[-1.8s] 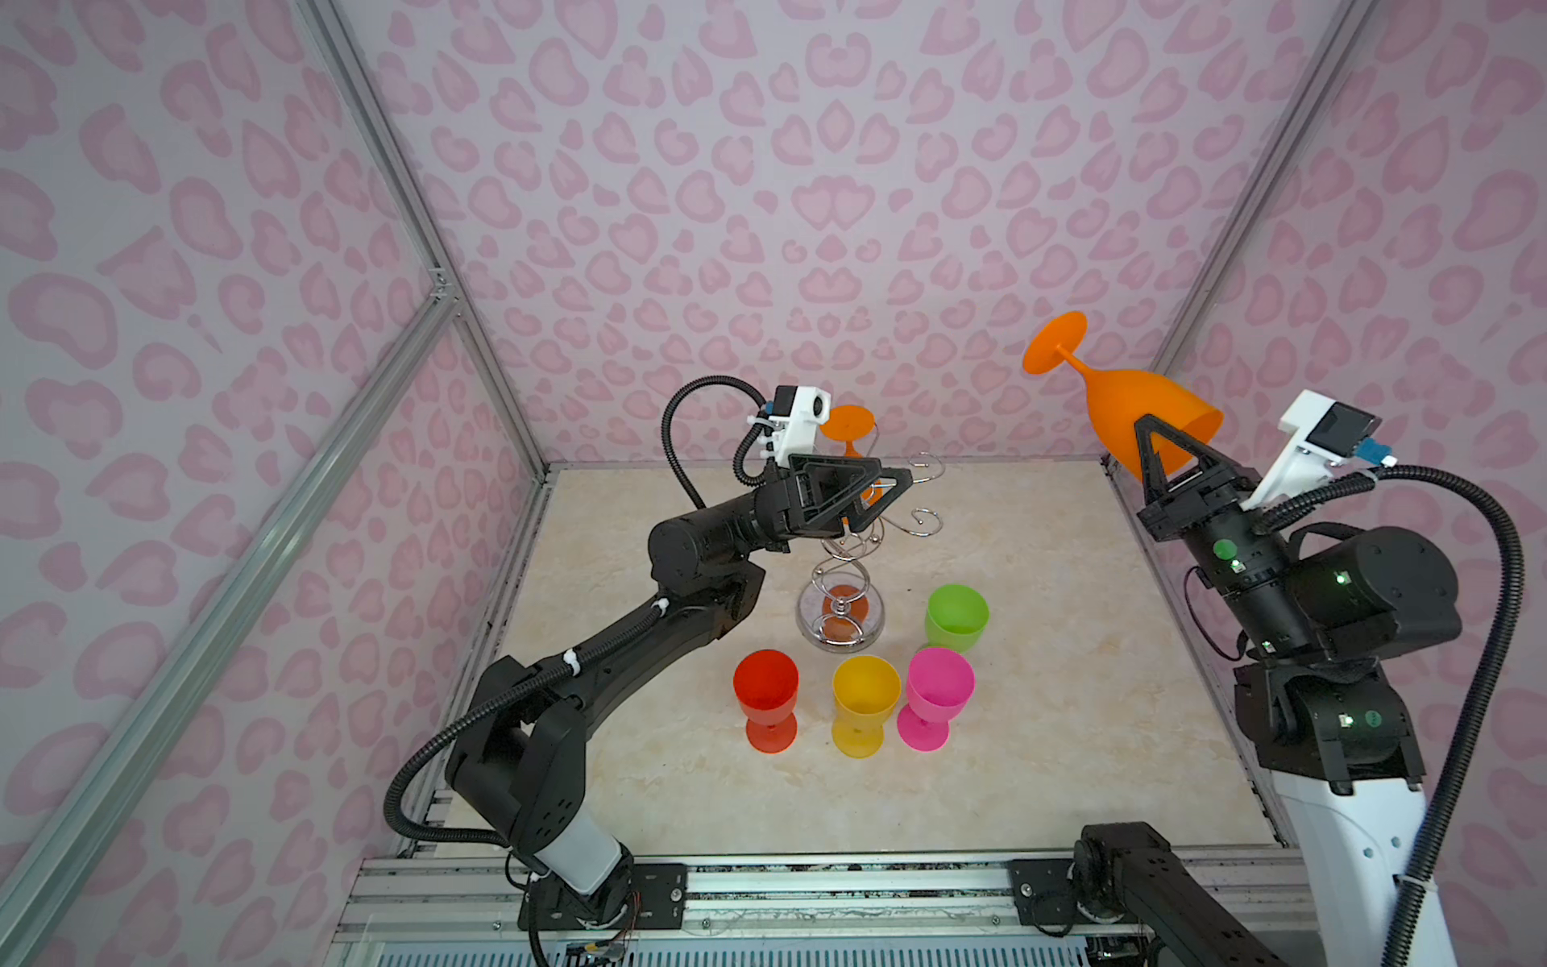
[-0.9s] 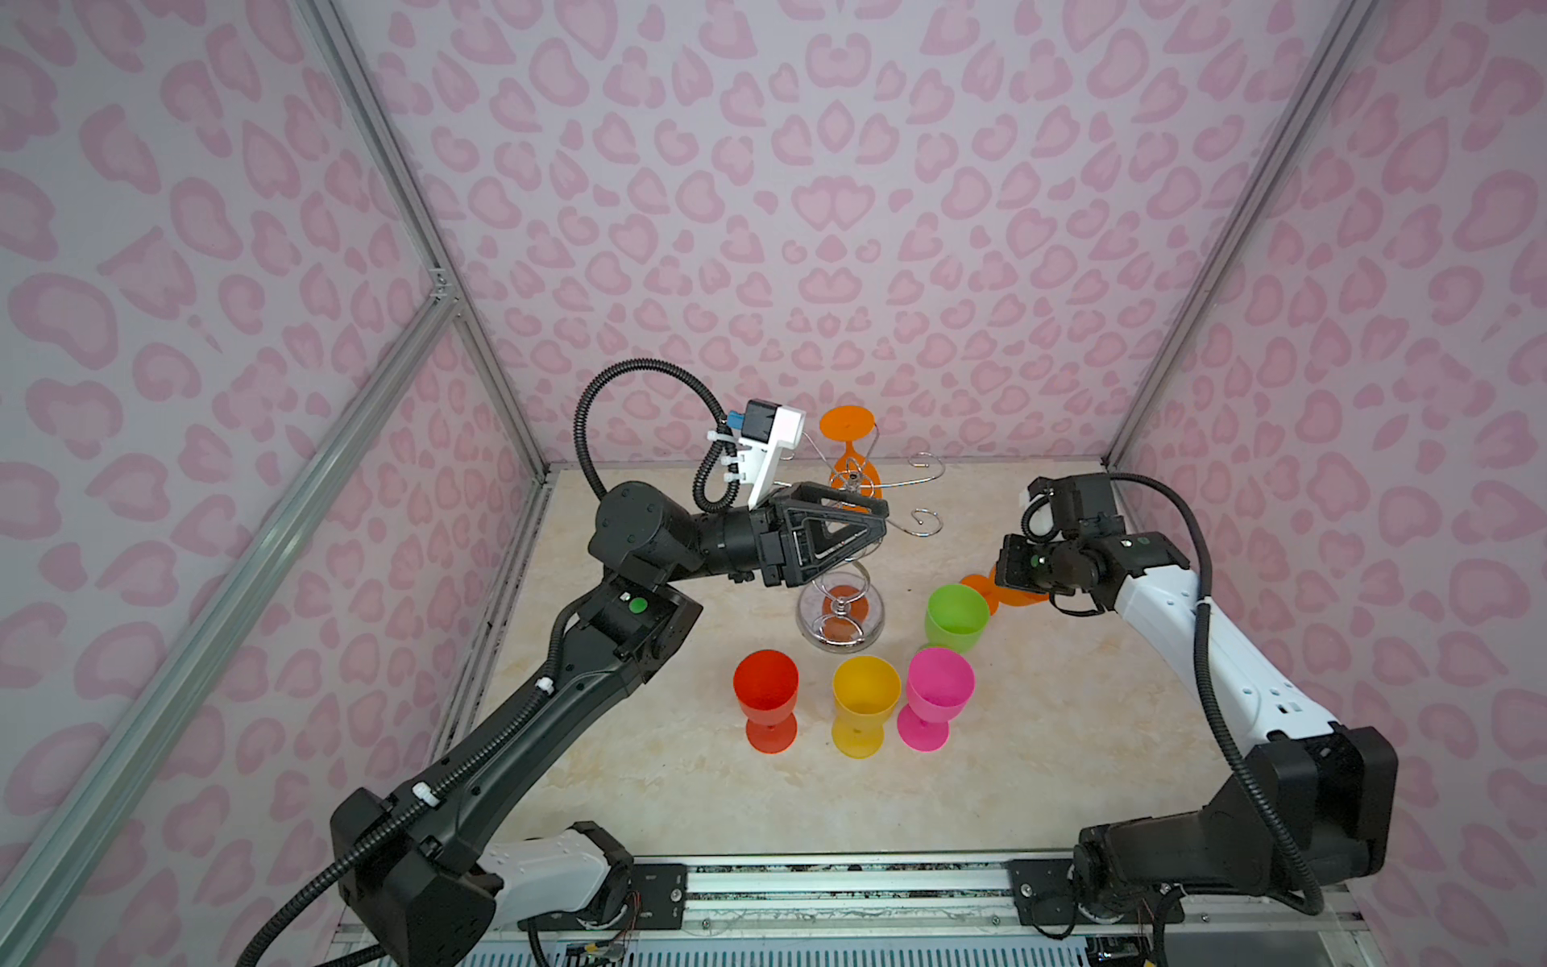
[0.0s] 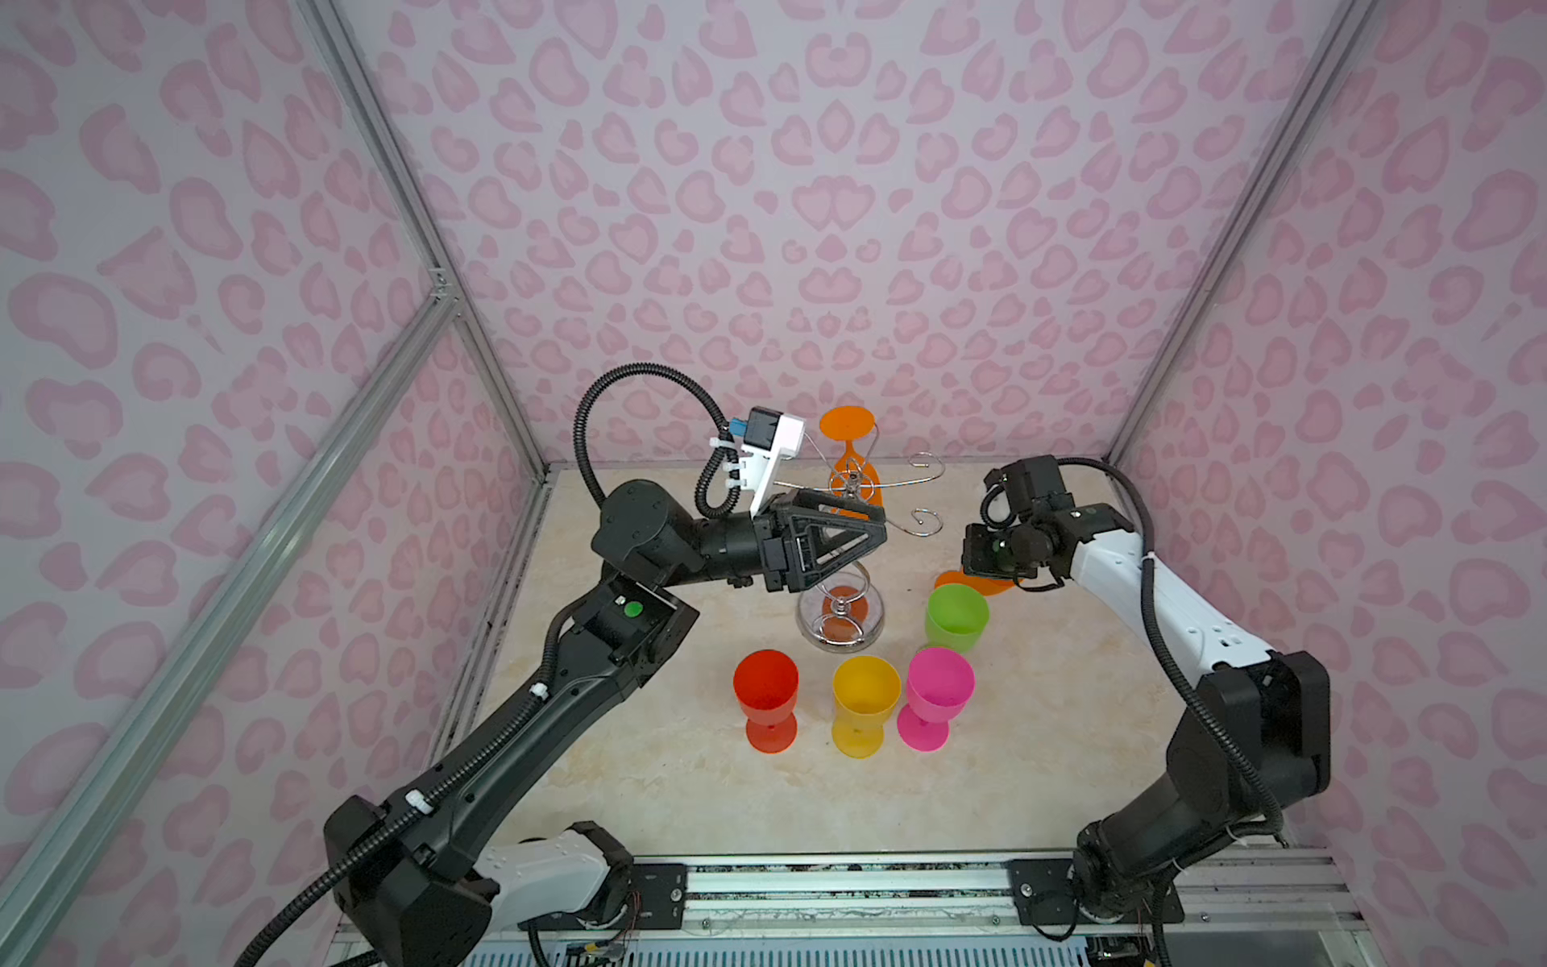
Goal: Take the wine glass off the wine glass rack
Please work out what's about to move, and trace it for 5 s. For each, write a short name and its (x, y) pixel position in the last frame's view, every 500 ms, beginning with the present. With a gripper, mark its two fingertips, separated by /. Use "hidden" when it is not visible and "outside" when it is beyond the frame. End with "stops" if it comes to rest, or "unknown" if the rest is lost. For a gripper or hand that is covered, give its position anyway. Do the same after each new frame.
orange wine glass: (979, 573) (968, 564) (948, 556) stops
robot's left gripper: (884, 515)/(884, 533) (883, 520)/(884, 537) (880, 522)/(882, 540) (786, 418)/(797, 423) (765, 382)/(777, 368) (788, 377)/(794, 362) (802, 399)/(803, 385) (825, 413)/(826, 401) stops
robot's right gripper: (962, 560)/(966, 561) (959, 557)/(971, 559) (963, 549)/(978, 551) (999, 539)/(1014, 542) (1037, 530)/(1053, 535) (1048, 542)/(1064, 548) (1042, 550)/(1057, 556) stops

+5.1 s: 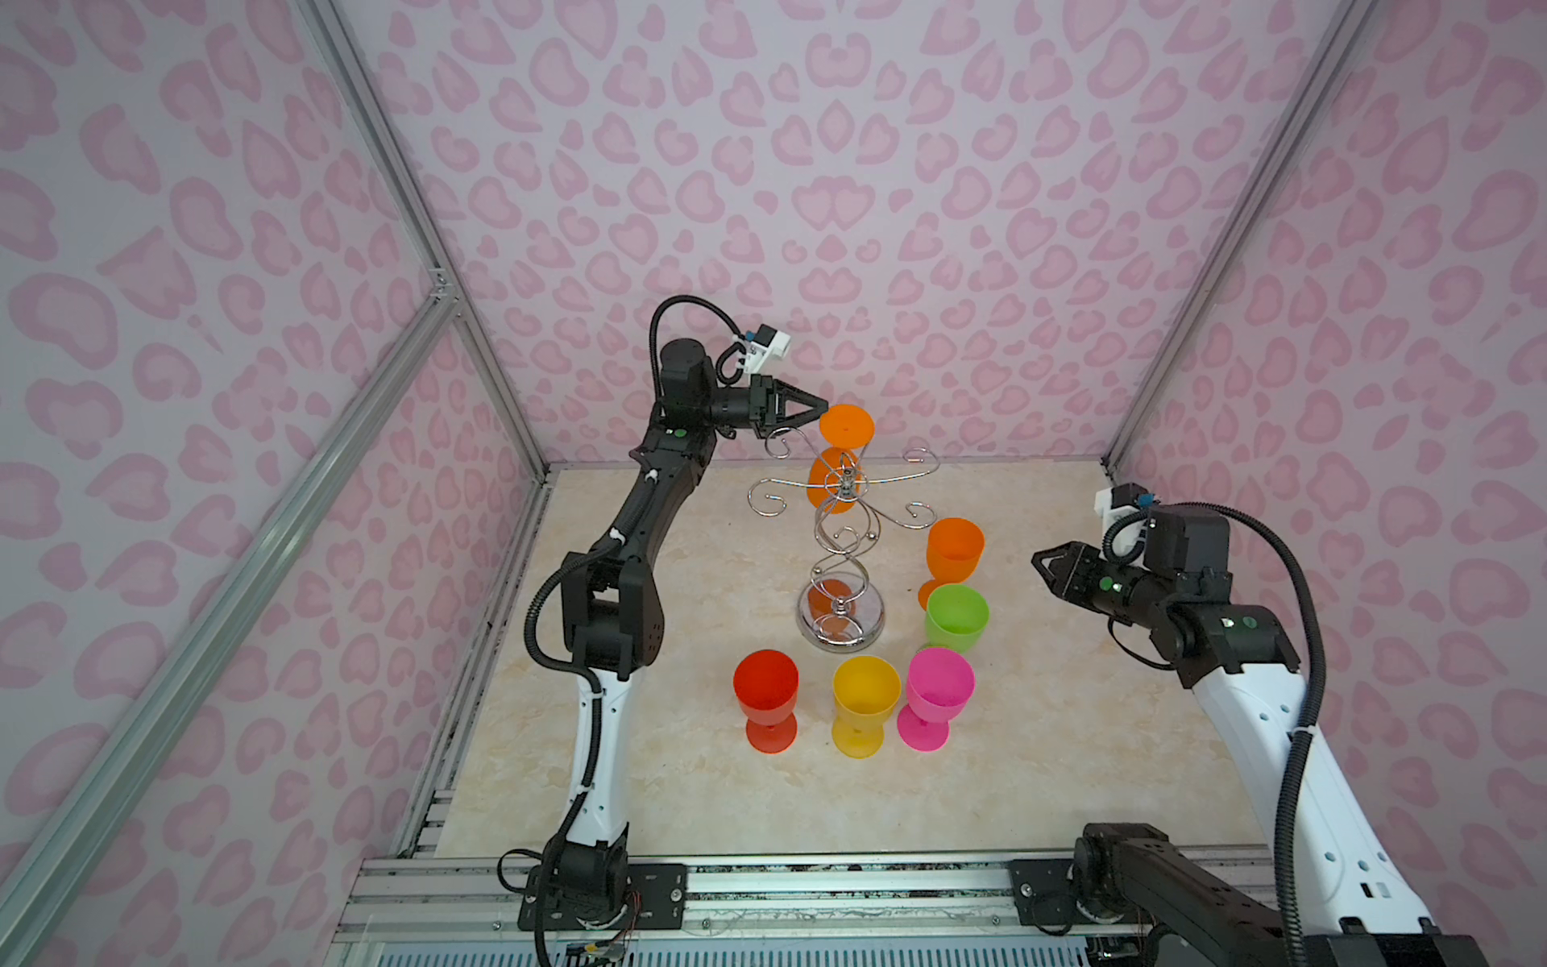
orange wine glass: (836, 462) (834, 462) (834, 460) (836, 454) (847, 441) stops

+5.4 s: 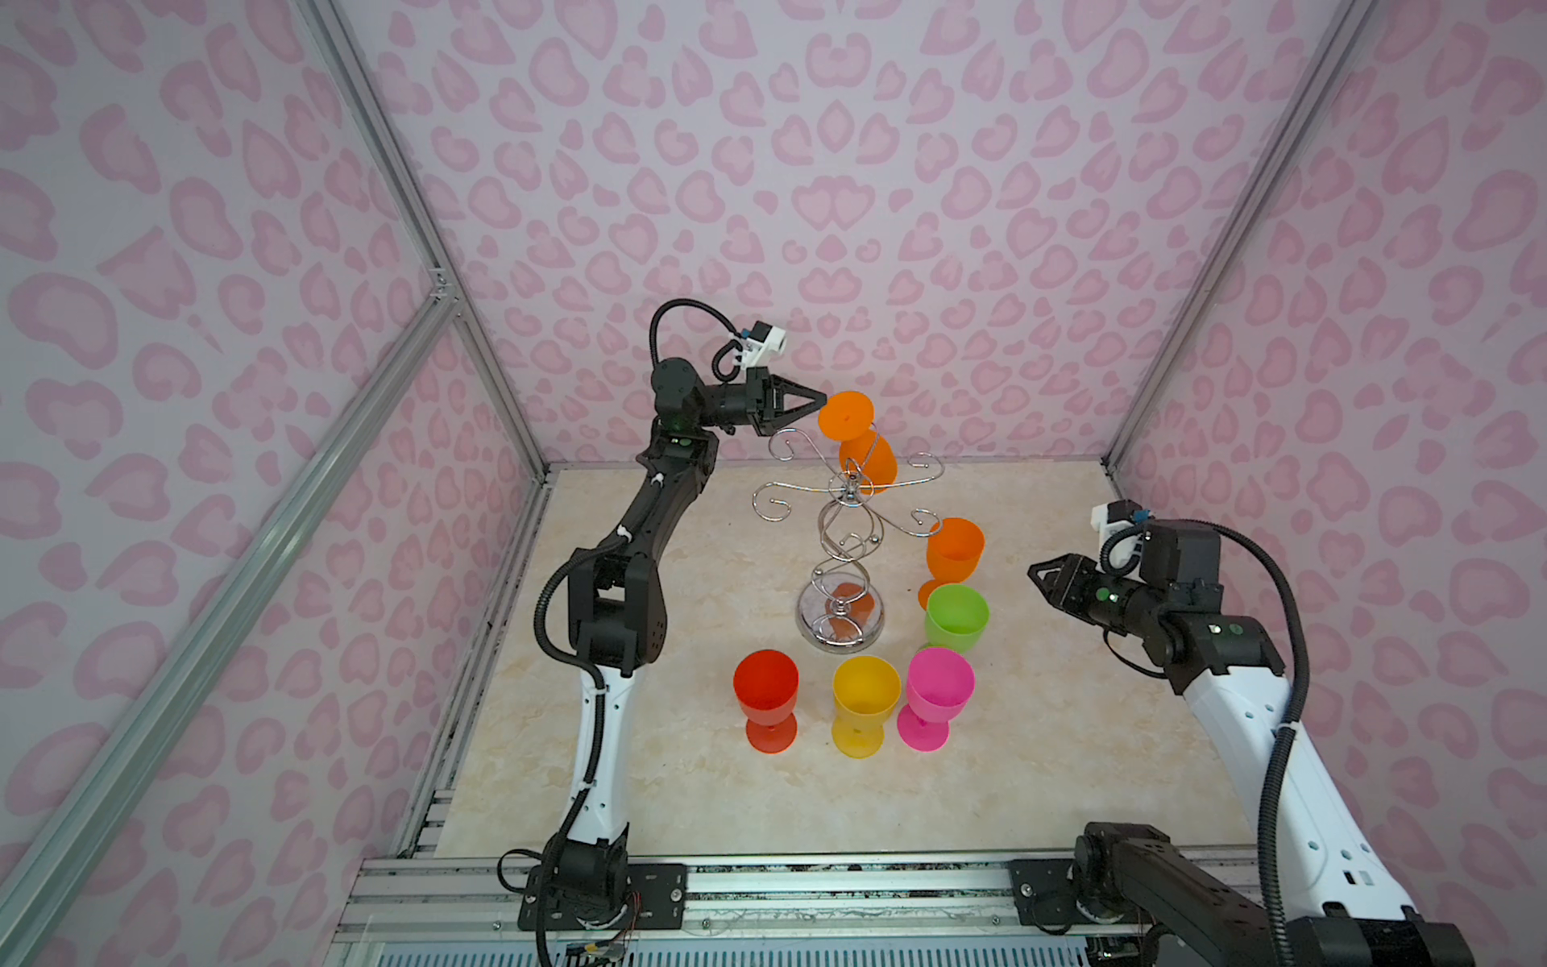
robot's left gripper: (825, 399)/(825, 399) (828, 407)/(828, 406) (831, 408)/(830, 397) (815, 402)/(812, 387) (756, 394)/(752, 377) (749, 428)/(746, 411) (738, 416)/(735, 410) (740, 427)/(738, 422) stops
robot's right gripper: (1030, 570)/(1043, 577) (1030, 569)/(1043, 576) (1031, 568)/(1044, 575) (1028, 522)/(1039, 529) (995, 403)/(1005, 409) (910, 374)/(922, 379) (880, 410)/(892, 415) (868, 408)/(880, 413) (858, 408)/(869, 413) stops

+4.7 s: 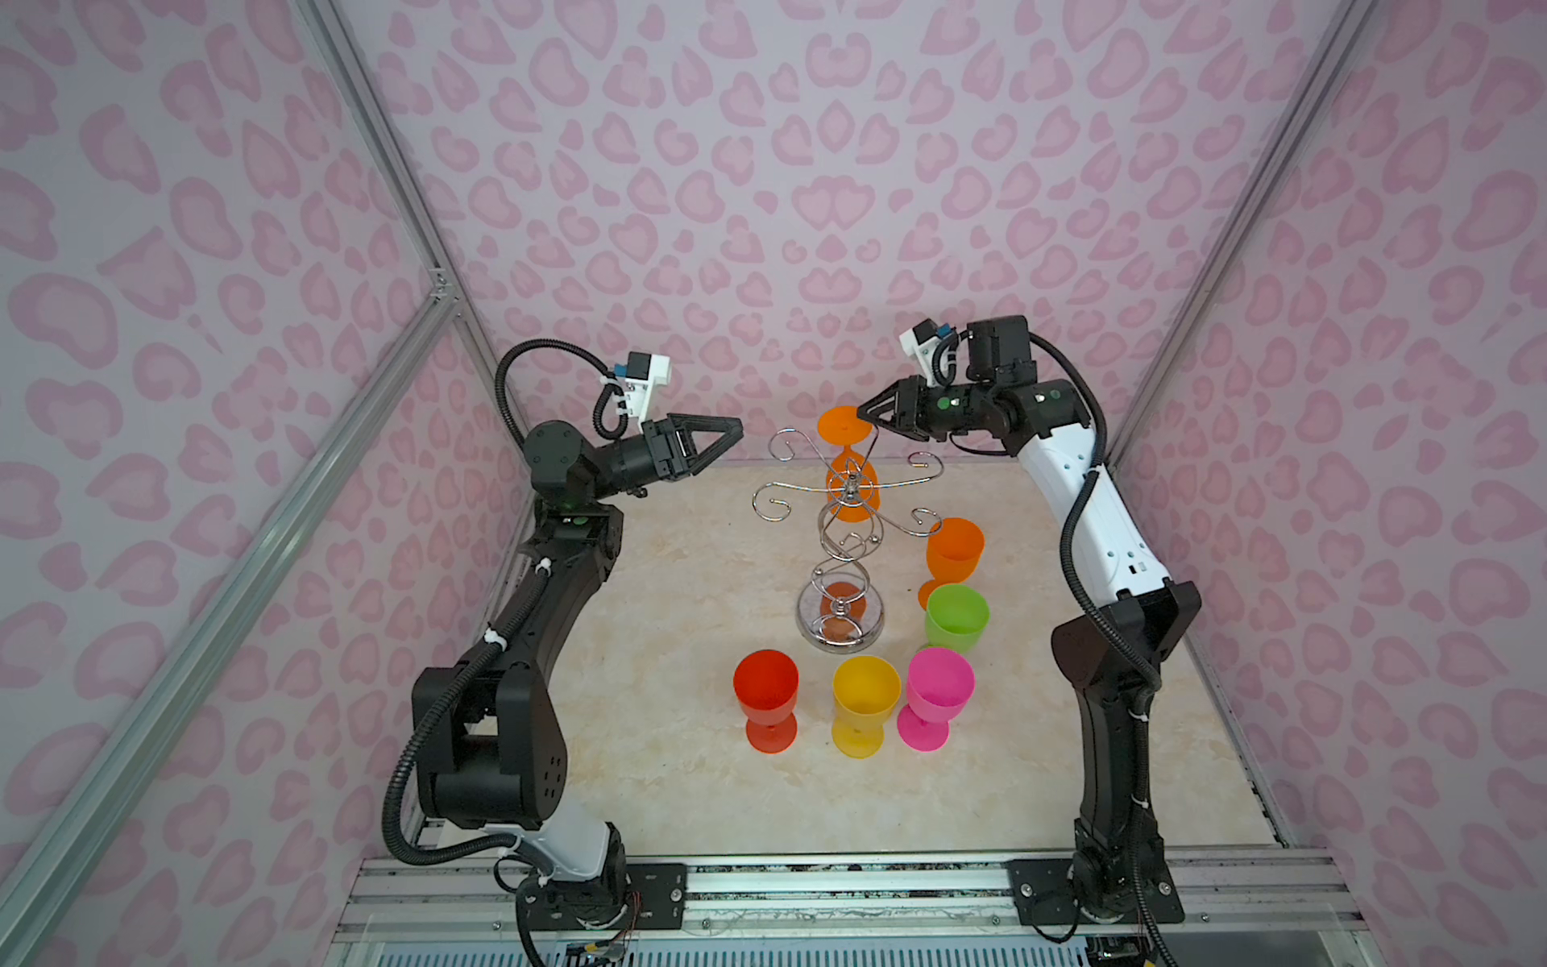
orange wine glass: (851, 469) (856, 469) (861, 458) (856, 445) (856, 444) (859, 441) (861, 444) (861, 452) (842, 447) (831, 424) (865, 386)
robot's right gripper: (856, 412)/(866, 417) (855, 415)/(864, 419) (855, 417)/(861, 420) (859, 421)/(859, 421) (860, 420)/(860, 420) (874, 402)/(874, 402) (883, 399)/(883, 399) (886, 411)/(886, 411) (861, 412)/(861, 412) (842, 389)/(842, 389) (871, 341)/(871, 342)

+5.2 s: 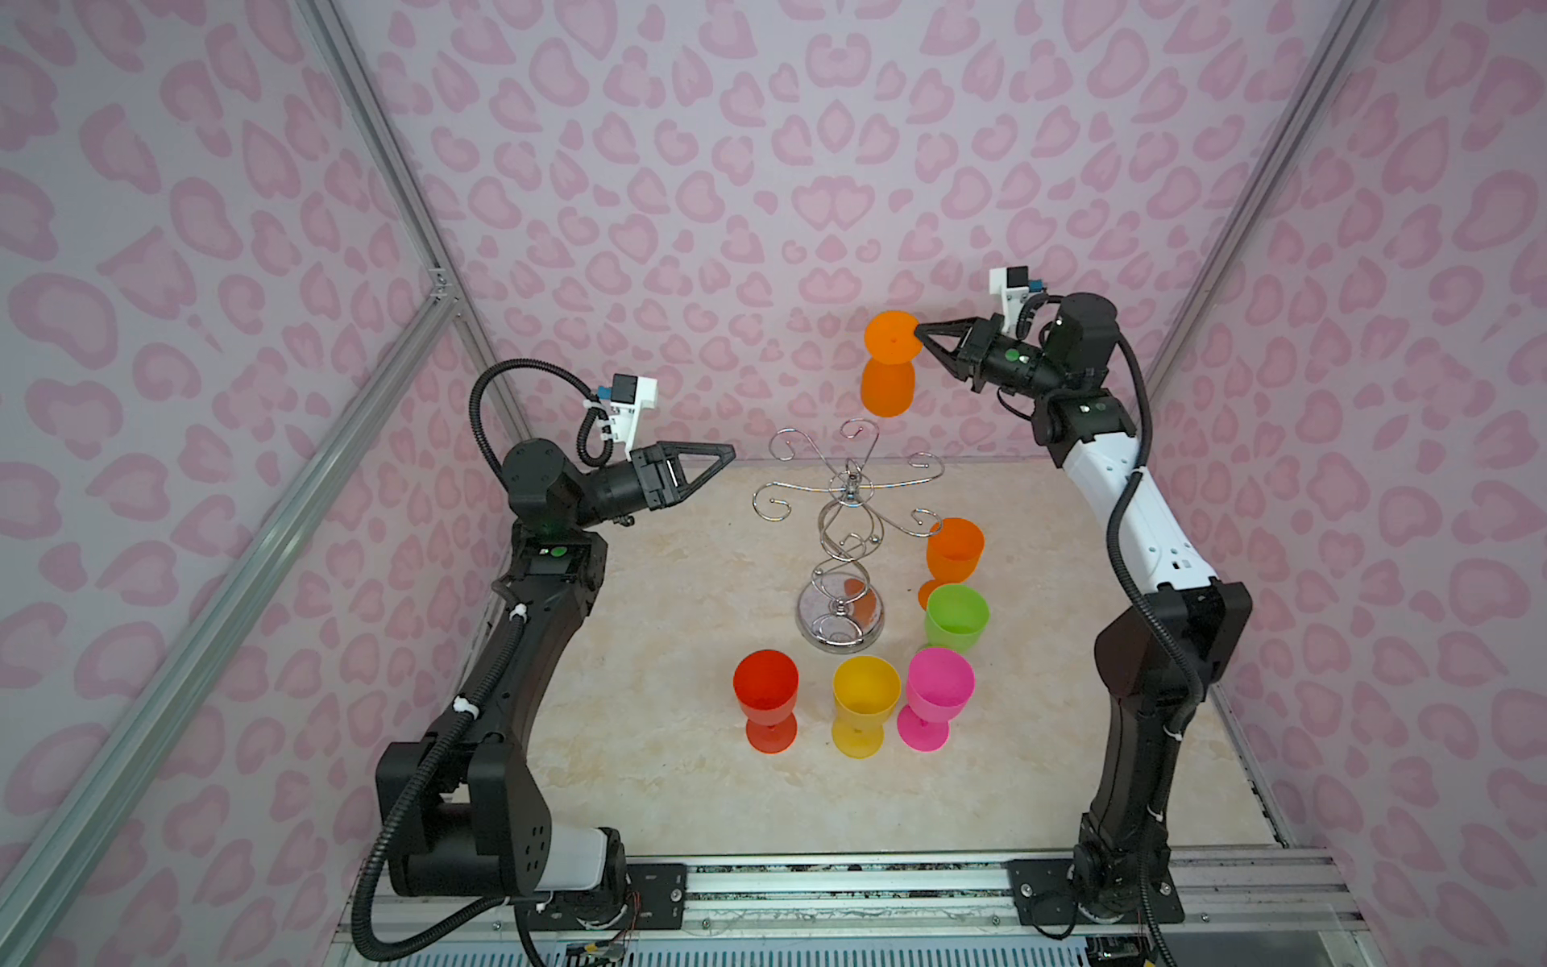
orange wine glass: (890, 367) (933, 350) (903, 370) (865, 385) (845, 390) (836, 393) (821, 394) (735, 416) (566, 488) (644, 583) (690, 610)
robot's left gripper: (731, 454)/(734, 453) (720, 429)/(726, 427) (751, 395)/(753, 402) (766, 381)/(760, 390) (781, 394)/(770, 405) (780, 403)/(776, 407) (774, 409)/(773, 410) (704, 400)/(704, 402) (583, 503)/(586, 502) (663, 581)/(666, 580) (715, 607)/(718, 607)
robot's right gripper: (917, 329)/(917, 329) (1011, 328)/(1011, 328) (1005, 364)/(1004, 364) (952, 394)/(951, 394) (939, 381)/(938, 381) (942, 376)/(941, 376) (962, 373)/(945, 374) (1052, 395)/(1035, 396) (1073, 487)/(1085, 494) (1060, 511)/(1071, 520) (1056, 520)/(1067, 530)

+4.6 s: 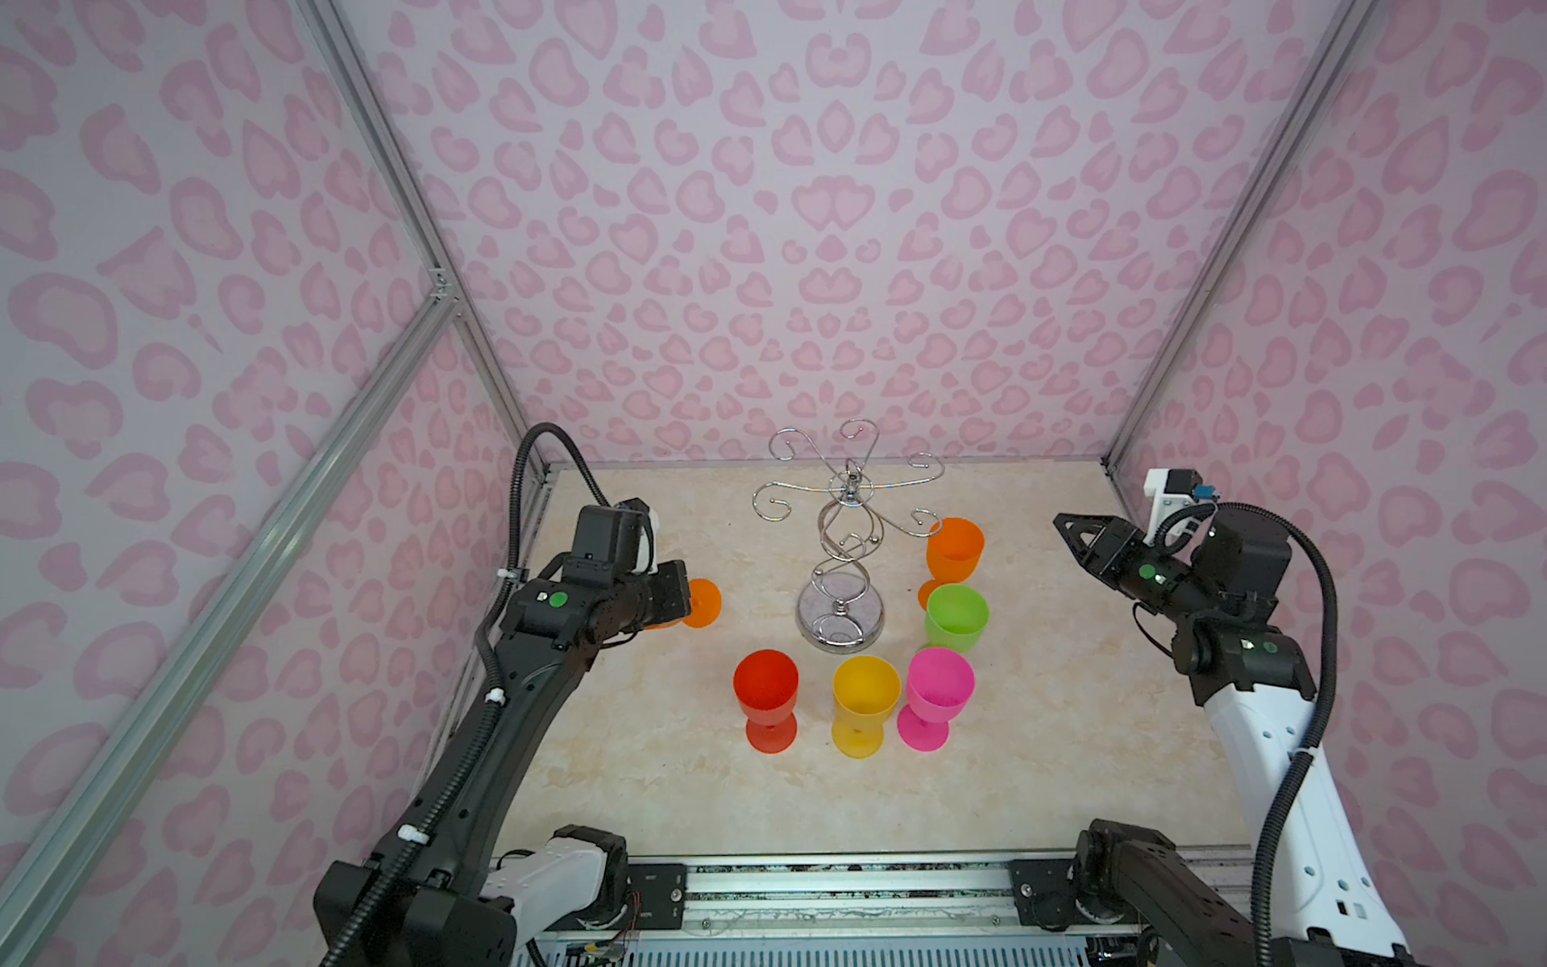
orange wine glass: (660, 602) (698, 612) (719, 619) (724, 627) stops
robot's left gripper: (680, 589)/(683, 589) (721, 608)/(723, 607) (736, 603)/(738, 603) (741, 625)/(743, 624) (736, 626)/(741, 626) (735, 621)/(756, 621) (705, 596)/(745, 597) (540, 610)/(615, 586) (548, 642)/(613, 615) (570, 602)/(630, 585) (567, 599)/(626, 582)
robot's right gripper: (1057, 518)/(1069, 527) (1056, 520)/(1067, 530) (1055, 523)/(1066, 533) (1053, 528)/(1064, 538) (1051, 531)/(1063, 540) (1049, 532)/(1060, 542) (1050, 531)/(1061, 540) (1088, 539)/(1106, 549) (1092, 556)/(1137, 578) (1072, 579)/(1129, 603) (1040, 598)/(1099, 612)

